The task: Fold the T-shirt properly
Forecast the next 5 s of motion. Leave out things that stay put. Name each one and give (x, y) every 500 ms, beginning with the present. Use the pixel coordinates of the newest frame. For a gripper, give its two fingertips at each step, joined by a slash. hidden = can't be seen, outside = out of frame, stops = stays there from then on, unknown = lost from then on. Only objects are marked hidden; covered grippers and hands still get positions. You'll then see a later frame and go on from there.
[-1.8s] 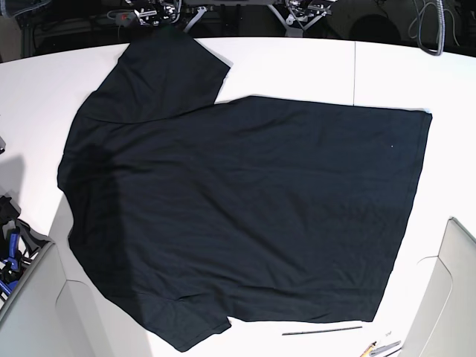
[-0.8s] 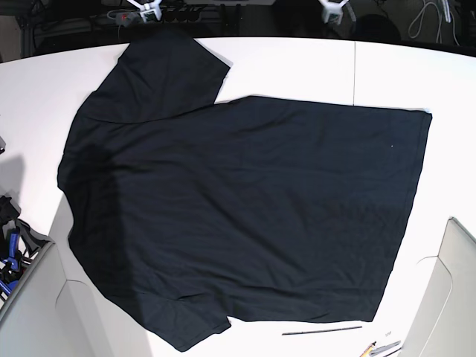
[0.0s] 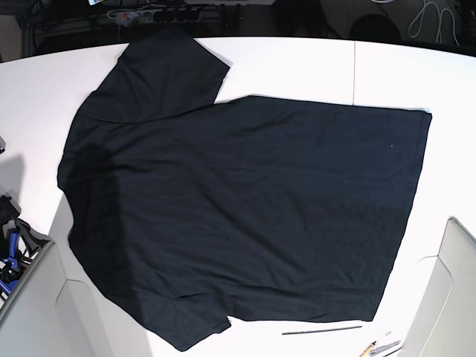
robot's left gripper: outside (387, 6)/(386, 6) (394, 52)/(393, 52) (394, 85)/(393, 85) (394, 92)/(394, 91) (394, 92)/(394, 91) (391, 90)/(390, 90) (389, 97)/(388, 97) (447, 138)/(435, 136) (453, 124)/(445, 129) (445, 123)/(438, 129)
robot's right gripper: outside (119, 47)/(119, 47) (114, 105)/(114, 105) (45, 124)/(18, 115) (47, 114)/(34, 102) (83, 120)/(72, 108) (89, 120)/(79, 111) (87, 114)/(87, 113) stops

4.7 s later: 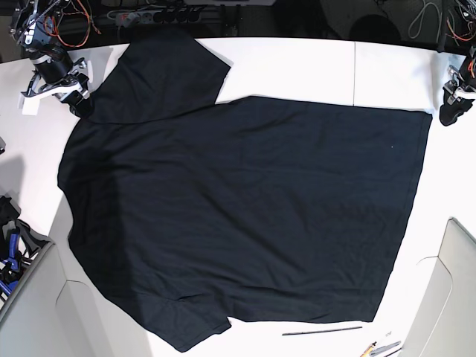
black T-shirt: (233, 197) (233, 197) (233, 197) (233, 197) (234, 194) (231, 177) (228, 162) (227, 157) (226, 171) (225, 190) (225, 190)
robot's left gripper: (452, 122)/(444, 128) (437, 124)/(430, 131) (423, 118)/(417, 124) (421, 115)/(417, 118) (424, 118)/(423, 118) (429, 86)/(428, 86) (428, 66)/(428, 67) (424, 60)/(423, 60) (436, 122)/(435, 122) (442, 139)/(441, 139) (437, 147)/(436, 147)
robot's right gripper: (88, 117)/(88, 117) (88, 117)/(88, 117) (88, 117)/(88, 117) (88, 117)/(88, 117) (90, 111)/(90, 111) (64, 90)/(64, 89) (52, 76)/(52, 75) (44, 71)/(44, 71) (59, 127)/(59, 127) (63, 161)/(63, 161) (66, 157)/(65, 157)

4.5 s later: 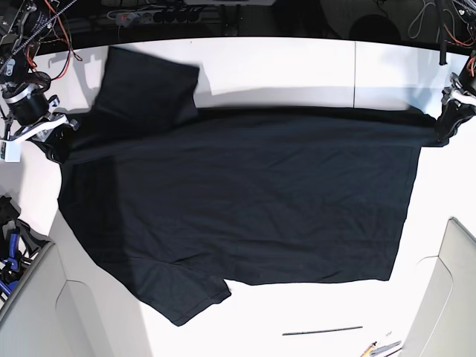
black T-shirt: (225, 190) (225, 190) (224, 191) (224, 192) (224, 192) (223, 192) (224, 192) (225, 197) stops
robot's left gripper: (442, 139)/(441, 139) (437, 147)/(436, 147) (420, 150)/(419, 150) (426, 152)/(415, 152) (438, 156)/(427, 156) (438, 156)/(426, 157) (438, 157)/(426, 157) (438, 157)/(426, 157) (438, 157)/(426, 157) (437, 155)/(425, 156) (426, 156)/(420, 156)
robot's right gripper: (63, 161)/(63, 161) (66, 157)/(65, 157) (64, 160)/(63, 160) (67, 172)/(55, 167) (52, 167)/(42, 162) (73, 103)/(64, 99) (132, 94)/(124, 91) (142, 119)/(142, 119) (139, 195)/(138, 195) (160, 212)/(142, 213) (111, 223)/(111, 223)

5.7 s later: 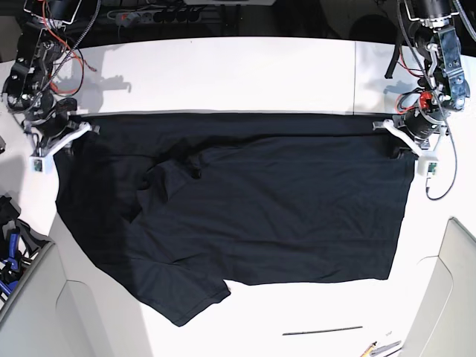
black T-shirt: (225, 201) (226, 186) (227, 170) (226, 158) (226, 152) stops
robot's left gripper: (384, 148)/(383, 148) (378, 126)/(378, 126) (385, 96)/(384, 96) (380, 84)/(379, 84) (379, 81)/(378, 81) (378, 106)/(377, 106) (389, 112)/(375, 106) (389, 113)/(375, 107) (390, 114)/(376, 107) (396, 153)/(380, 147) (418, 192)/(402, 194)
robot's right gripper: (81, 155)/(81, 155) (85, 127)/(84, 127) (76, 97)/(76, 97) (77, 83)/(77, 83) (78, 79)/(77, 79) (72, 122)/(71, 122) (55, 185)/(35, 186) (65, 224)/(46, 218) (102, 218)/(82, 217) (94, 216)/(93, 216) (95, 217)/(94, 217)

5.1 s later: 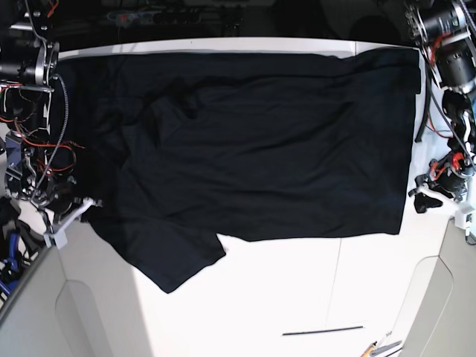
black T-shirt: (225, 149) (226, 149) (226, 147) (224, 133) (223, 120) (222, 109) stops
robot's left gripper: (425, 205)/(410, 209) (413, 219)/(400, 226) (391, 228)/(384, 231) (390, 243)/(389, 243) (427, 208)/(426, 209) (422, 135)/(421, 135) (424, 120)/(415, 120) (424, 129)/(415, 129) (424, 132)/(416, 133) stops
robot's right gripper: (97, 217)/(96, 217) (102, 218)/(101, 218) (102, 218)/(101, 218) (96, 222)/(94, 222) (73, 180)/(71, 180) (64, 129)/(63, 130) (64, 132)/(52, 133) (58, 177)/(46, 178) (85, 194)/(73, 195) (137, 195)/(126, 196) (142, 196)/(142, 196)

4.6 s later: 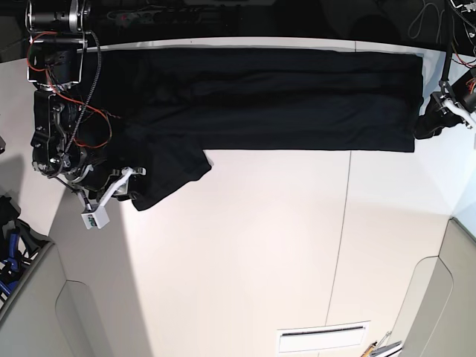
robot's left gripper: (424, 134)/(416, 134) (424, 134)/(416, 134) (424, 134)/(416, 134) (424, 134)/(416, 134) (424, 135)/(416, 135) (431, 136)/(420, 137) (434, 119)/(421, 122) (421, 117)/(414, 122) (420, 112)/(411, 116) (415, 101)/(406, 105) (409, 111)/(408, 111)
robot's right gripper: (143, 196)/(132, 198) (147, 197)/(146, 197) (186, 170)/(185, 171) (202, 103)/(201, 103) (207, 101)/(195, 107) (199, 128)/(184, 137) (187, 131)/(172, 140) stops

